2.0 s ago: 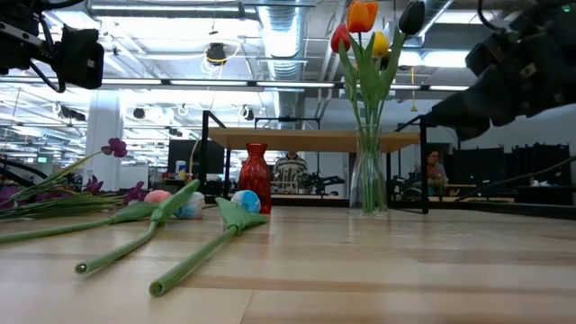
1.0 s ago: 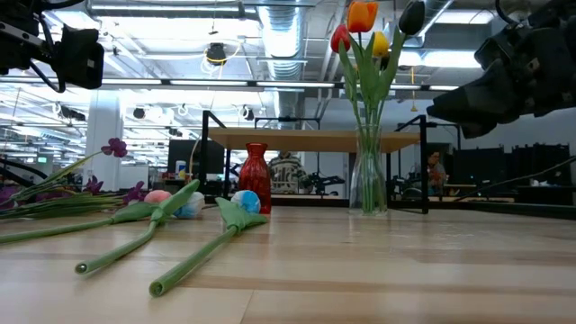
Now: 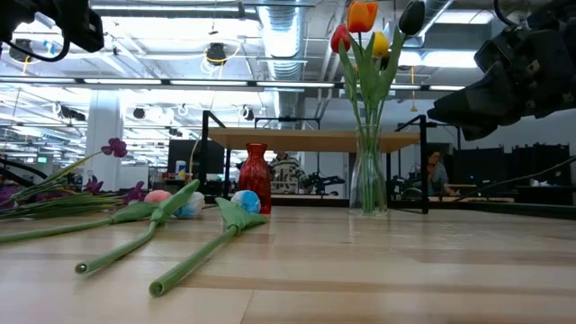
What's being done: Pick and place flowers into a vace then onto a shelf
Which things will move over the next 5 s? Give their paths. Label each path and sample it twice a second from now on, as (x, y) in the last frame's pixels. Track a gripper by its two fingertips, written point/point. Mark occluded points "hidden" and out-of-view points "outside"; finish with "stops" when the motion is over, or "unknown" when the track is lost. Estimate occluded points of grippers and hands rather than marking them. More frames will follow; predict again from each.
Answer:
blue and white tulip: (218, 240) (218, 240) (218, 240) (218, 240) (218, 240) (218, 240) (218, 240) (218, 240) (218, 240) (227, 240) (230, 240)
robot's left gripper: outside (125, 47)/(86, 5) (130, 65)/(97, 25) (145, 64)/(116, 20) (176, 76)/(167, 39) (231, 84)/(237, 43) (244, 129)/(270, 90) (228, 156)/(265, 126) (219, 194)/(262, 171) (218, 218)/(262, 204) (234, 215)/(263, 204)
robot's right gripper: (434, 107)/(428, 114) (434, 107)/(428, 114) (434, 107)/(428, 114) (434, 107)/(428, 115) (435, 110)/(429, 117) (435, 110)/(429, 117) (435, 110)/(429, 118) (441, 130)/(435, 136) (442, 132)/(436, 139) (445, 141)/(439, 147) (444, 140)/(439, 147)

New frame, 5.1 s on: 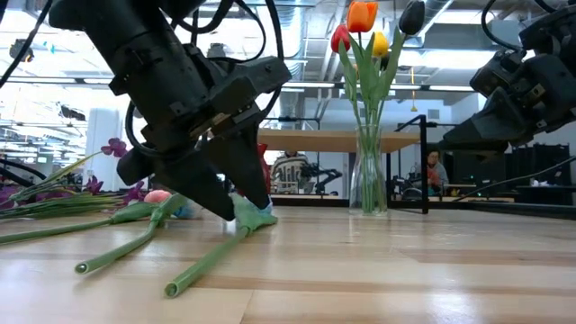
blue and white tulip: (230, 240) (231, 240) (226, 238) (200, 225) (234, 196) (266, 141) (255, 71) (267, 31) (272, 12) (257, 27) (255, 41)
white tulip with blue base: (153, 225) (153, 225) (148, 224) (124, 219) stops
robot's left gripper: (235, 214)/(263, 204) (239, 216)/(265, 207) (243, 214)/(257, 209) (261, 200)/(262, 200) (297, 156)/(299, 155) (310, 83)/(311, 81) (258, 6)/(259, 5) (280, 22)/(280, 22) outside outside (254, 16)/(254, 16)

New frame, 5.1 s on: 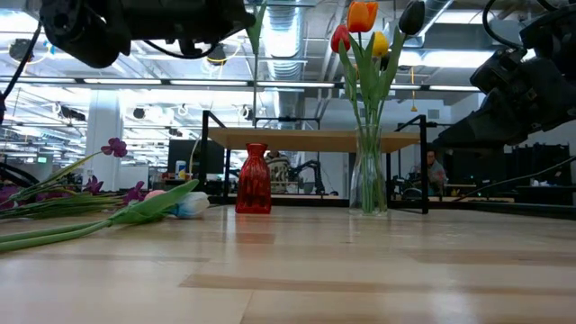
blue and white tulip: (256, 43) (258, 53) (260, 63) (261, 68) (262, 77) (265, 97) (272, 120) (275, 122) stops
robot's left gripper: (254, 20)/(254, 20) (259, 32)/(259, 32) (261, 44)/(261, 44) (263, 47)/(263, 47) (264, 55)/(264, 55) (264, 64)/(267, 61) (263, 74)/(271, 68) (232, 44)/(235, 32) (176, 36)/(174, 12) (214, 29)/outside (210, 50)/(218, 31)

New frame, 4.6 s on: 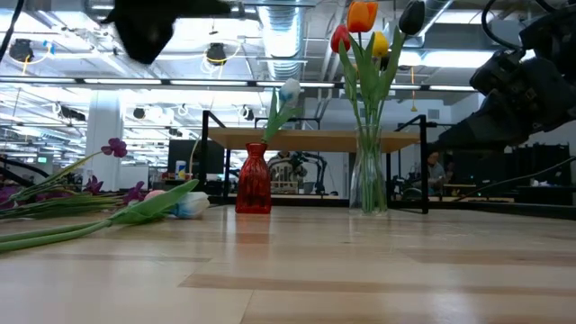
white tulip with blue base: (124, 219) (124, 219) (124, 219) (124, 219) (124, 219) (124, 219) (124, 219) (124, 219) (127, 216) (140, 214) (163, 211)
robot's left gripper: (231, 3)/outside (208, 64)/(218, 45) (151, 126)/(165, 116) (143, 156)/(158, 151) (138, 178)/(151, 177) (132, 188)/(146, 189) (134, 189)/(148, 189) (135, 188)/(149, 188) (130, 209)/(143, 212) (129, 226)/(142, 230) (174, 199)/(179, 199)

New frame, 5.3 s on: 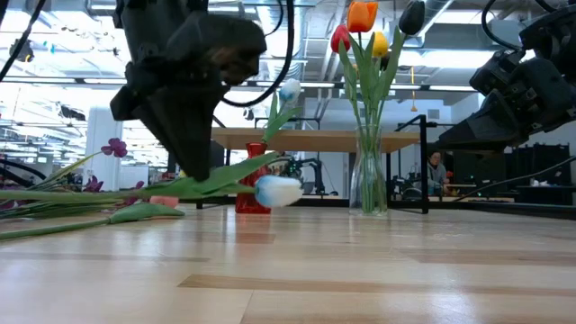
white tulip with blue base: (193, 188) (238, 113) (225, 7) hidden hidden hidden hidden hidden hidden (272, 25) (254, 37)
robot's left gripper: (197, 177)/(198, 177) (252, 100)/(252, 100) outside outside outside outside outside outside outside (277, 12)/(277, 12) (276, 34)/(276, 34)

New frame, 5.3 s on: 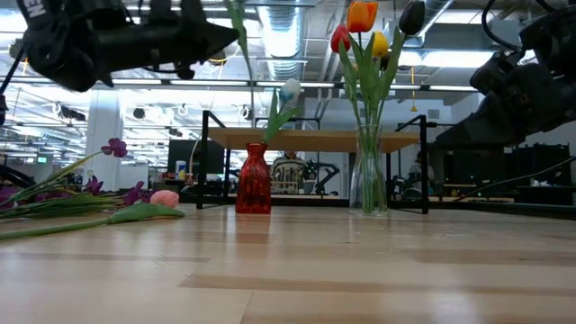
white tulip with blue base: (244, 45) (243, 49) (244, 53) (247, 55) (251, 61) (254, 69) (258, 84) (270, 116) stops
robot's left gripper: (239, 34)/(239, 34) (238, 34)/(238, 34) (239, 45)/(239, 45) (240, 44)/(240, 44) (249, 44)/(249, 44) (252, 61)/(252, 61) (252, 71)/(254, 68) (253, 85)/(258, 75) (216, 65)/(216, 49) (161, 20)/outside (141, 53)/(149, 35)

